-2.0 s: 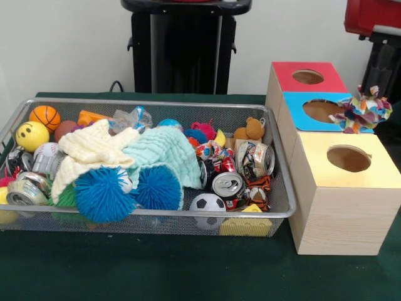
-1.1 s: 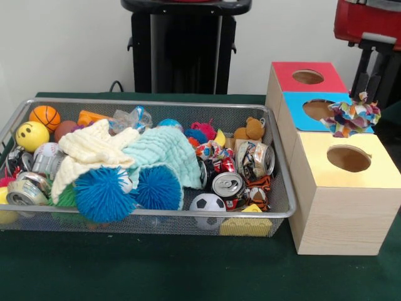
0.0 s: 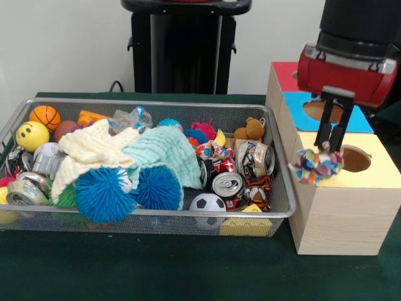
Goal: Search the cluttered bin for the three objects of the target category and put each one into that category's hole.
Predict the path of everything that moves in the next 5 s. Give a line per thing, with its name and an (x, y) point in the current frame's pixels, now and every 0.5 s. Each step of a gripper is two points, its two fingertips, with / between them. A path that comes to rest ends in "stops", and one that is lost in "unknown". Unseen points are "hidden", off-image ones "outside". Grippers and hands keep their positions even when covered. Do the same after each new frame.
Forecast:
crumpled multicoloured paper: (317, 166) (320, 169) (350, 145) (350, 134) (326, 140) (311, 151) (319, 156) (325, 155) (333, 152) (365, 136) (382, 130)
gripper: (323, 145)/(323, 145) (324, 156)/(324, 156) (354, 129)/(354, 129) (360, 115)/(360, 115) (325, 124)/(325, 124) (308, 140)/(308, 140) (320, 144)/(320, 144) (326, 142)/(326, 142) (330, 140)/(330, 140) (369, 121)/(369, 121) (390, 115)/(390, 115)

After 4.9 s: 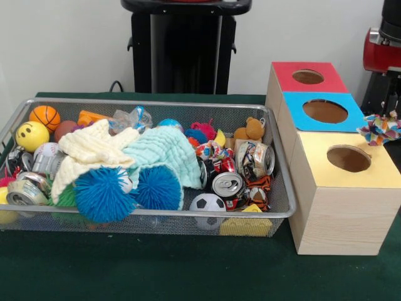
crumpled multicoloured paper: (382, 130) (380, 131) (375, 133) (365, 136) (353, 144) (348, 152) (346, 156) (345, 158) (348, 178) (333, 200) (330, 198)
gripper: (389, 115)/(389, 115) (388, 118)/(388, 118) (379, 120)/(379, 120) (368, 122)/(368, 122) (355, 129)/(355, 129) (341, 155)/(341, 155) (336, 166)/(336, 166) (337, 170)/(337, 170) (341, 192)/(341, 192) (302, 220)/(302, 220) (297, 207)/(297, 207)

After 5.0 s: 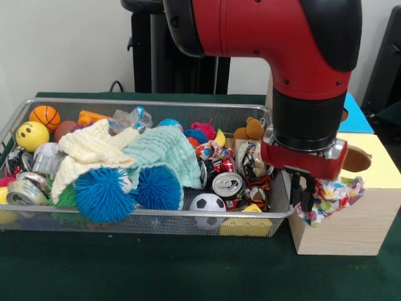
crumpled multicoloured paper: (330, 198) (330, 193) (332, 190) (339, 188) (360, 176) (381, 162) (372, 152) (362, 146) (367, 131) (376, 111) (372, 102)
gripper: (297, 207)/(297, 207) (299, 194)/(299, 194) (301, 188)/(301, 188) (307, 185)/(307, 185) (325, 173)/(325, 173) (369, 145)/(369, 145) (360, 141)/(360, 141) (351, 138)/(351, 138) (359, 124)/(359, 124) (374, 97)/(374, 97) (369, 87)/(369, 87)

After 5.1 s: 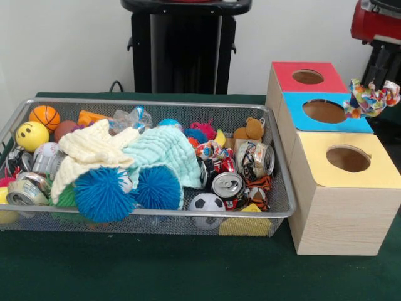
crumpled multicoloured paper: (371, 100) (370, 80) (365, 72) (353, 80) (369, 84) (387, 98) (381, 110) (362, 112) (359, 124) (354, 143) (345, 158)
gripper: (367, 86)/(367, 86) (364, 62)/(364, 62) (356, 55)/(356, 55) (344, 65)/(344, 65) (359, 67)/(359, 67) (387, 80)/(387, 80) (378, 91)/(378, 91) (345, 91)/(345, 91) (340, 100)/(340, 100) (342, 126)/(342, 126) (324, 150)/(324, 150)

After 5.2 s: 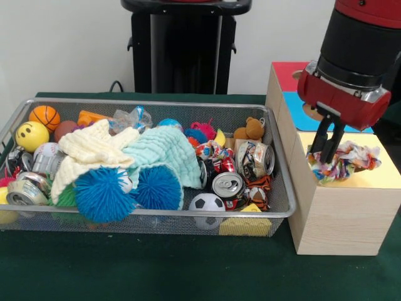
crumpled multicoloured paper: (342, 162) (345, 162) (358, 163) (377, 164) (367, 129) (352, 117) (351, 118) (341, 118) (333, 121) (349, 127) (364, 125)
gripper: (317, 155)/(317, 155) (319, 161)/(319, 161) (340, 162)/(340, 162) (361, 155)/(361, 155) (353, 119)/(353, 119) (334, 106)/(334, 106) (335, 106)/(335, 106) (322, 108)/(322, 108) (314, 112)/(314, 112) (335, 118)/(335, 118) (353, 116)/(353, 116)

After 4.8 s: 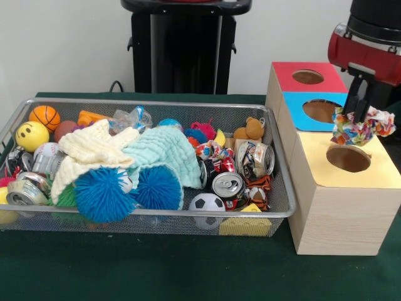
crumpled multicoloured paper: (362, 125) (368, 125) (366, 133) (362, 140) (354, 147) (350, 153) (360, 155) (367, 151) (367, 146) (365, 145) (359, 154)
gripper: (353, 116)/(353, 116) (355, 116)/(355, 116) (352, 128)/(352, 128) (342, 137)/(342, 137) (329, 141)/(329, 141) (334, 150)/(334, 150) (371, 150)/(371, 150) (385, 141)/(385, 141) (380, 138)/(380, 138) (368, 136)/(368, 136) (346, 154)/(346, 154)

